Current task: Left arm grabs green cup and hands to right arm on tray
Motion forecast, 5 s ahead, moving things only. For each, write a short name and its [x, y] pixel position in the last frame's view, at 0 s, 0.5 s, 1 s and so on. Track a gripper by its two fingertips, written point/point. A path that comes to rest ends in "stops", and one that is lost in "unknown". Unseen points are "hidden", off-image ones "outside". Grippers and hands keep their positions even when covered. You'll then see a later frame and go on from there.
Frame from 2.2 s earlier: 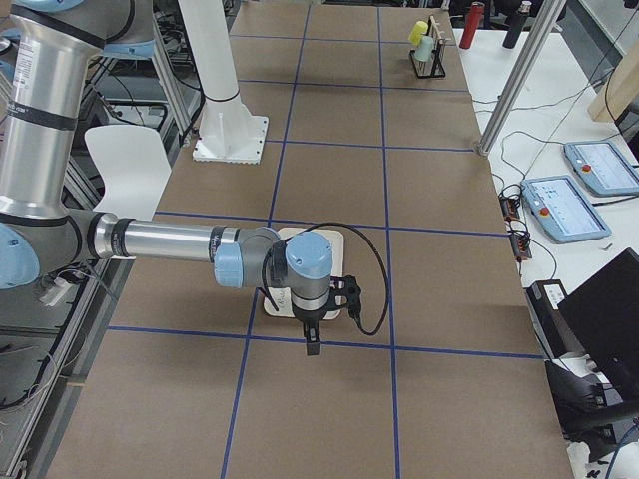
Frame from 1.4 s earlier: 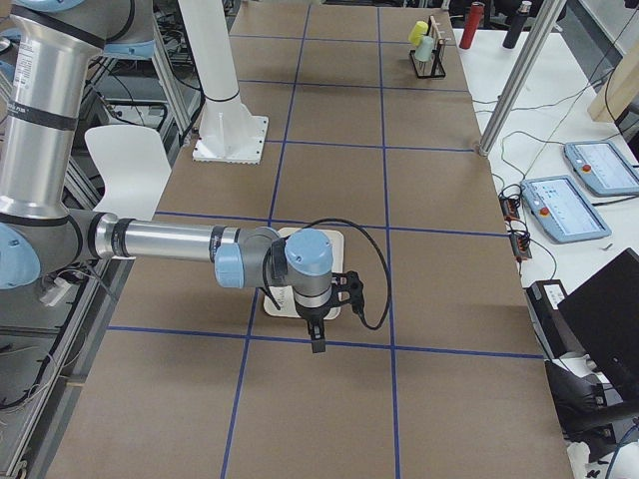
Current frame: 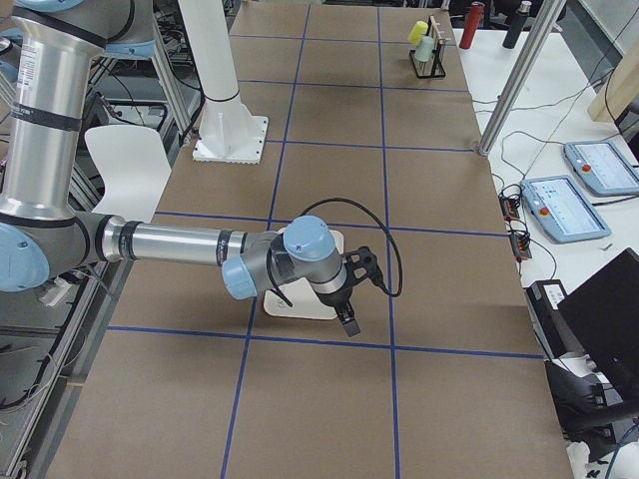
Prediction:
robot's left gripper: outside/[410, 1] [421, 20]/[416, 28] [427, 28]/[422, 37] [431, 33]/[426, 43] [429, 38]/[425, 48] [428, 38]/[424, 49] [429, 37]/[426, 48] [430, 38]/[426, 48] [429, 40]/[426, 48] [429, 40]/[426, 48] [433, 34]/[430, 42]

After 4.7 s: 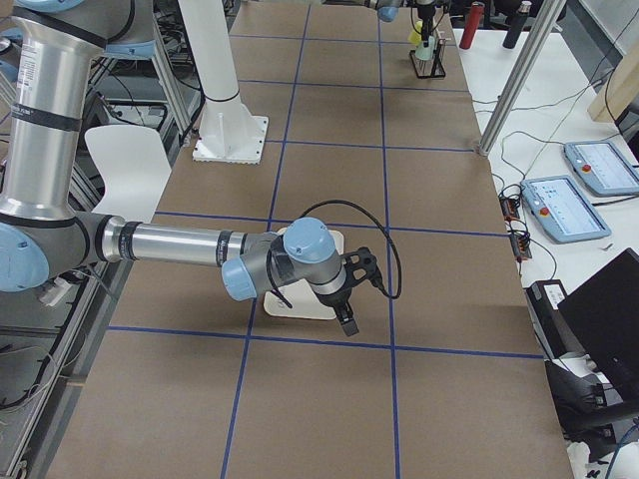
pale green cup: [424, 48] [425, 38] [425, 29] [425, 21] [425, 17] [424, 12] [416, 17] [408, 21] [392, 25] [373, 27] [362, 29]
robot's left gripper: [430, 39]/[427, 47] [434, 31]/[431, 37] [432, 20]/[430, 25] [428, 13]/[426, 16] [428, 6]/[429, 7] [425, 6]/[428, 4] [419, 10]/[422, 5] [408, 16]/[413, 9] [393, 22]/[399, 12] [371, 26]/[378, 15] [360, 29]/[367, 17]
robot's right gripper: [340, 297]/[353, 328] [340, 297]/[353, 328] [340, 297]/[353, 328] [341, 292]/[353, 324] [350, 268]/[358, 301] [363, 229]/[366, 264] [378, 179]/[378, 214] [389, 134]/[389, 169] [386, 95]/[386, 130] [370, 71]/[373, 102] [358, 39]/[361, 67]

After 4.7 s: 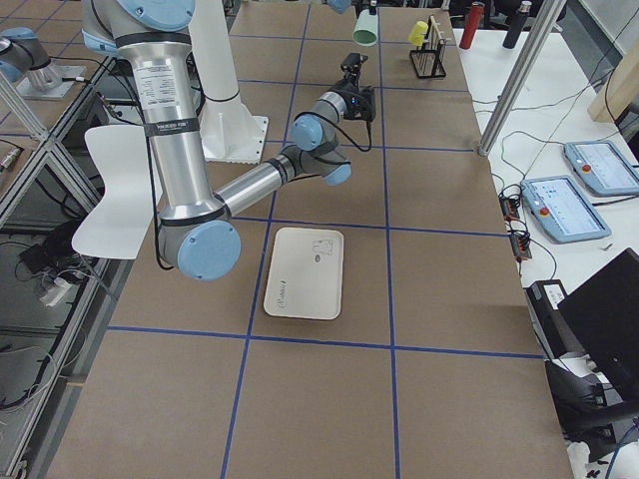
pale green cup: [366, 28] [359, 29] [351, 30] [347, 31] [342, 32] [337, 33] [337, 33] [337, 32] [337, 31] [337, 31] [341, 39]
robot's left gripper: [367, 26]/[374, 14] [357, 29]/[364, 18] [351, 28]/[358, 16] [342, 29]/[349, 17] [336, 30]/[343, 17] [335, 31]/[342, 18] [335, 31]/[342, 18] [335, 31]/[342, 18] [335, 31]/[342, 18] [335, 29]/[342, 8] [342, 28]/[347, 7]
robot's right gripper: [366, 59]/[368, 89] [354, 29]/[356, 57] [345, 22]/[346, 49] [343, 16]/[344, 43] [342, 15]/[344, 41] [342, 15]/[343, 40] [337, 16]/[340, 41] [335, 13]/[337, 35] [335, 19]/[336, 24] [335, 22]/[335, 23] [334, 25]/[334, 27]

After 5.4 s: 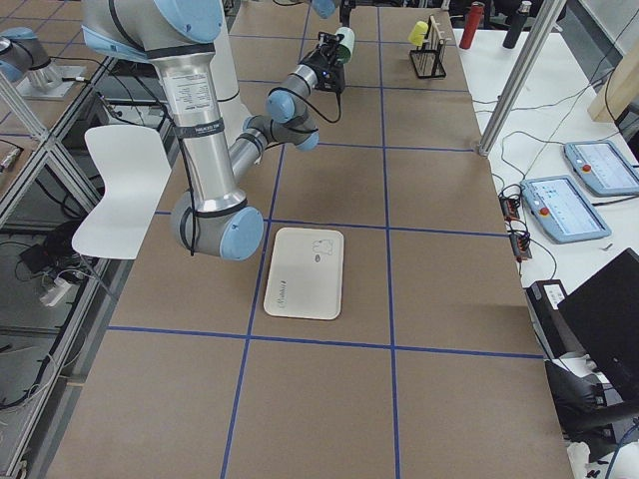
pale green cup: [343, 45] [360, 71] [377, 98] [389, 132] [389, 167] [378, 193] [367, 219] [350, 233] [332, 247] [314, 260] [313, 261]
robot's left gripper: [347, 27]/[353, 7] [359, 28]/[362, 11] [374, 33]/[373, 24] [389, 22]/[384, 24] [392, 1]/[385, 9] outside outside outside stops
robot's right gripper: [343, 36]/[343, 37] [364, 55]/[364, 56] [385, 84]/[385, 85] [398, 120]/[398, 121] [391, 171]/[391, 173] [378, 202]/[378, 204] [368, 209]/[368, 210] [343, 222]/[343, 223] [326, 243]/[325, 244] [315, 250]/[315, 251] [320, 248]/[320, 257]

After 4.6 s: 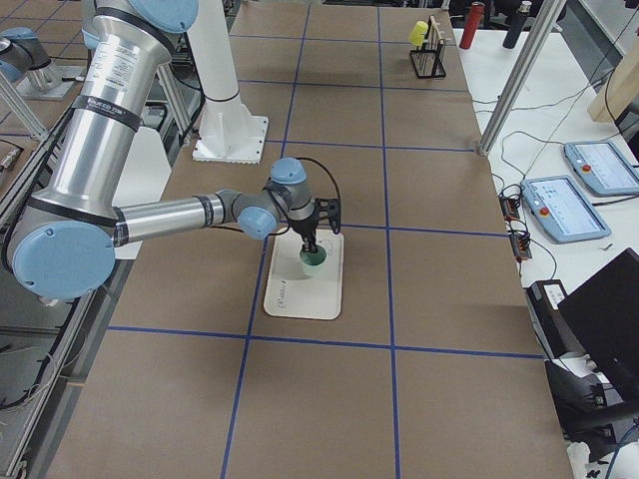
robot's right gripper: [315, 251]/[315, 252] [320, 246]/[320, 257] [324, 230]/[325, 254] [332, 236]/[335, 261] [332, 259]/[339, 286] [319, 282]/[325, 313] [310, 297]/[312, 330] [311, 297]/[313, 331] [310, 301]/[312, 334] [310, 308]/[312, 341] [311, 305]/[313, 339]

